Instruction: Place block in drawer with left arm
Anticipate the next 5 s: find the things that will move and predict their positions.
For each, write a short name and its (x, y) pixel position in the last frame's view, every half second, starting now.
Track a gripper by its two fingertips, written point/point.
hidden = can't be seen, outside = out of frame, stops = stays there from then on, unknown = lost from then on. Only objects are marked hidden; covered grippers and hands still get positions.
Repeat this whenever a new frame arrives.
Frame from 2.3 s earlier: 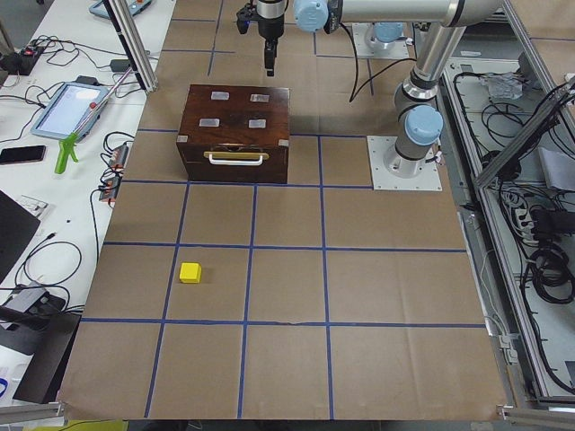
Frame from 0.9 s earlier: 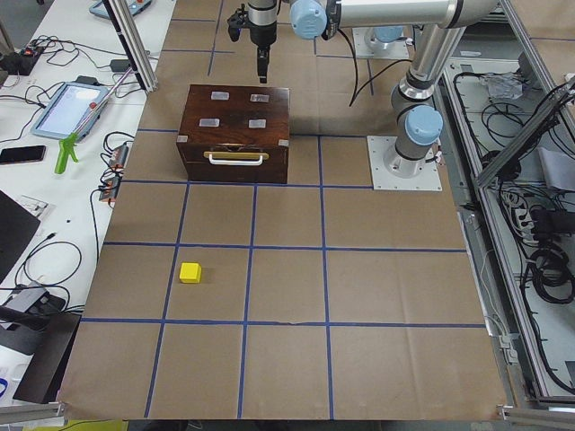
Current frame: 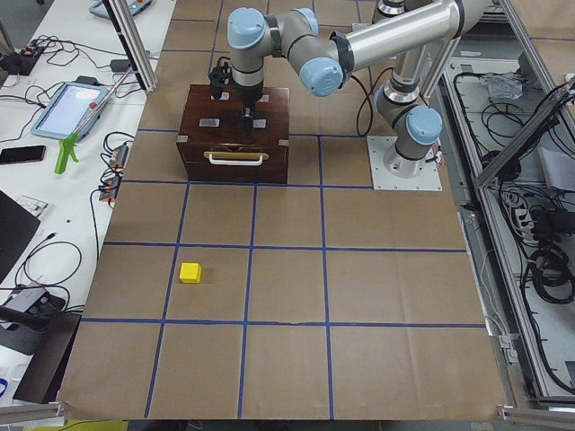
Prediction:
wooden drawer with white handle: (234, 141) (234, 141) (234, 141) (234, 141) (234, 141) (234, 141) (234, 141) (234, 146) (234, 151) (234, 157) (233, 163)
robot's left gripper: (248, 136)/(251, 112) (235, 158)/(236, 132) (238, 168)/(236, 140) (241, 173)/(239, 146) (243, 180)/(241, 154) (243, 184)/(241, 158) (243, 187)/(241, 161) (239, 191)/(238, 165) (237, 197)/(236, 171) (238, 209)/(236, 183) (238, 216)/(236, 190)

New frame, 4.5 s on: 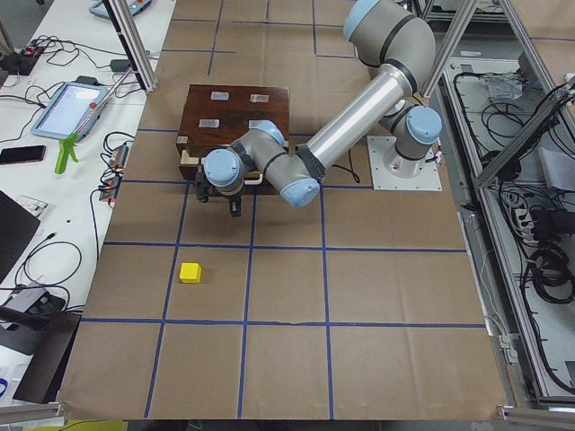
yellow block: (190, 273) (190, 273) (190, 273) (190, 273) (190, 273) (190, 273) (190, 273) (190, 273) (190, 273) (191, 271) (205, 250)
wooden drawer with white handle: (234, 156) (233, 163) (233, 169) (232, 171) stops
robot's left gripper: (238, 208)/(236, 182) (238, 216)/(236, 189) (239, 224)/(237, 197) (234, 231)/(233, 203) (226, 235)/(225, 206) (207, 255)/(208, 226) (187, 277)/(191, 247) (181, 279)/(186, 251) (186, 284)/(191, 257) (186, 282)/(190, 264) (182, 277)/(186, 261)

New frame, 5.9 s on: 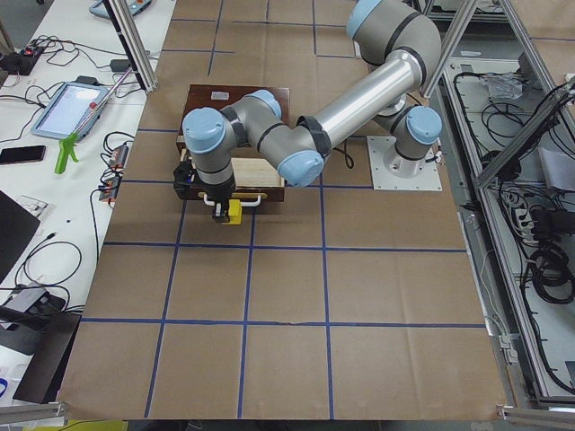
yellow block: (230, 212) (236, 194) (241, 177) (247, 162) (250, 169) stops
robot's left gripper: (226, 220)/(229, 204) (245, 178)/(246, 163) (249, 162)/(248, 148) (245, 170)/(245, 157) (246, 174)/(246, 161) (243, 174)/(243, 153) (246, 160)/(246, 137) (254, 125)/(250, 104) (265, 88)/(262, 69) (283, 83)/(282, 65) (281, 82)/(282, 64)

